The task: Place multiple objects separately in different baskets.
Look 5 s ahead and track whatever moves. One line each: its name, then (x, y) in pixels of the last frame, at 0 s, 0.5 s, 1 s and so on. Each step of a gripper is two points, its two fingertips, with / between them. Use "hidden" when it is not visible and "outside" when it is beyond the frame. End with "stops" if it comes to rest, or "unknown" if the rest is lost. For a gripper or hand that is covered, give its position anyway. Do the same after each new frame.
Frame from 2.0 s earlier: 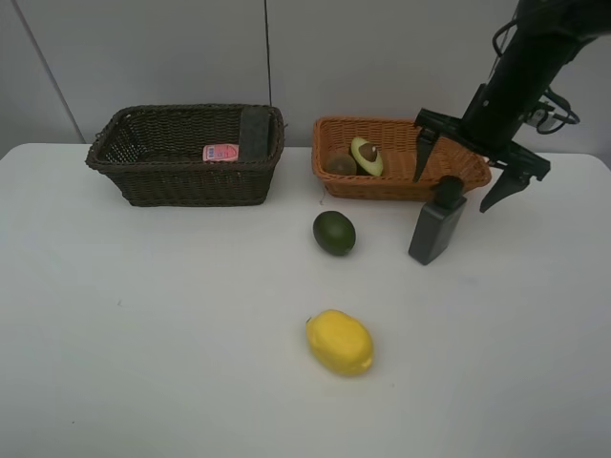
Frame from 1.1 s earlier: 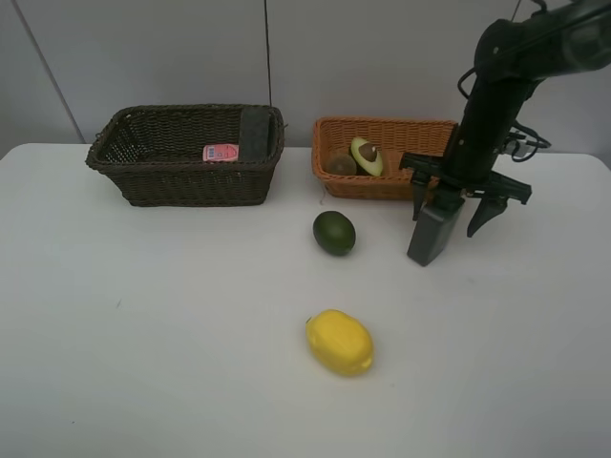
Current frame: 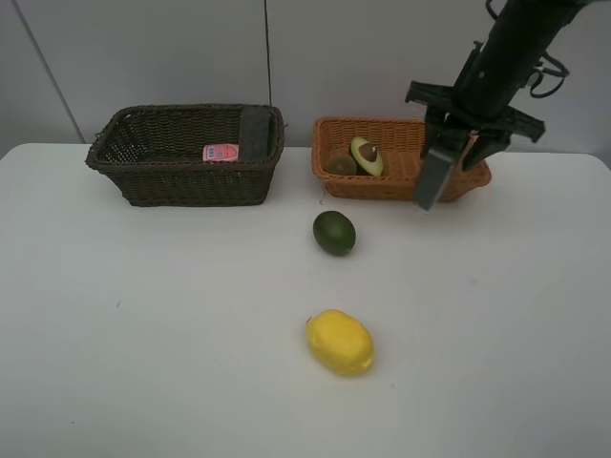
dark bottle with green label: (440, 167) (371, 43) (213, 81) (227, 109) (241, 137) stops
whole dark green fruit: (334, 233) (334, 233) (334, 233) (334, 233) (334, 233) (334, 233) (334, 233) (335, 233) (335, 233) (345, 226) (368, 94)
black robot gripper: (423, 158)/(464, 171) (370, 24)/(397, 41) (209, 40)/(233, 63) (208, 52)/(223, 76) (206, 65)/(214, 90) (287, 65)/(350, 62) (323, 156)/(382, 142) (318, 195)/(372, 179) (313, 234)/(361, 215) (325, 241)/(364, 222) (343, 106)/(387, 90)

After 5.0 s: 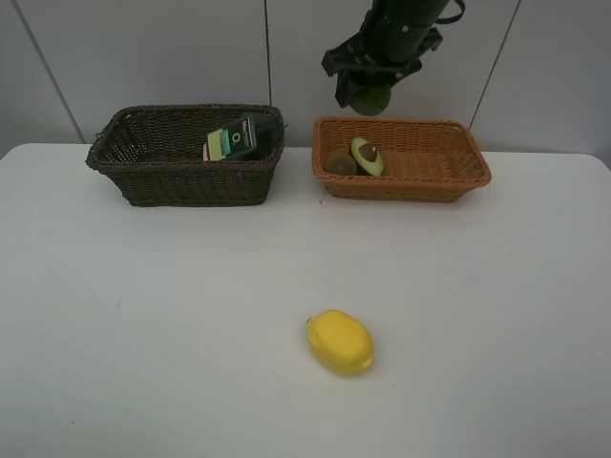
whole dark green fruit: (368, 94) (414, 128) (380, 141) (378, 142) (378, 142) (378, 142) hidden hidden hidden (378, 142) (378, 142)
yellow lemon: (340, 342) (340, 342) (340, 342) (340, 342) (341, 342) (342, 342) (347, 315) (352, 276) (382, 220) (439, 147) (426, 153)
black robot gripper: (343, 106)/(387, 90) (396, 130)/(433, 123) (399, 143)/(452, 145) (407, 168)/(469, 165) (367, 252)/(430, 235) (326, 337)/(391, 304) (319, 335)/(382, 299) (324, 299)/(384, 266) (357, 239)/(408, 215) (419, 152)/(457, 145) (422, 129)/(471, 129)

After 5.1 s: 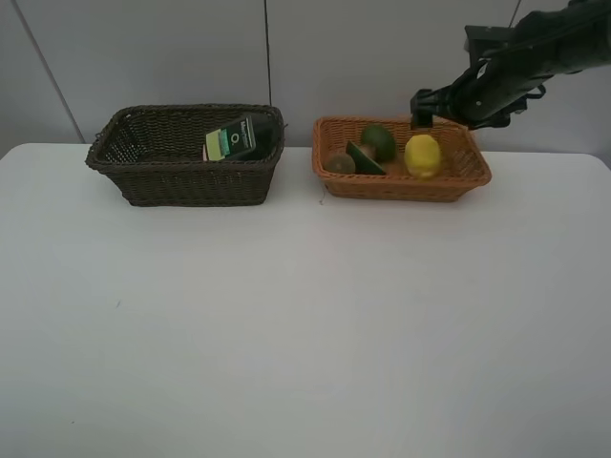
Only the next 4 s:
black robot gripper: (421, 127)/(473, 128) (524, 48)/(609, 52) outside outside outside outside outside outside outside

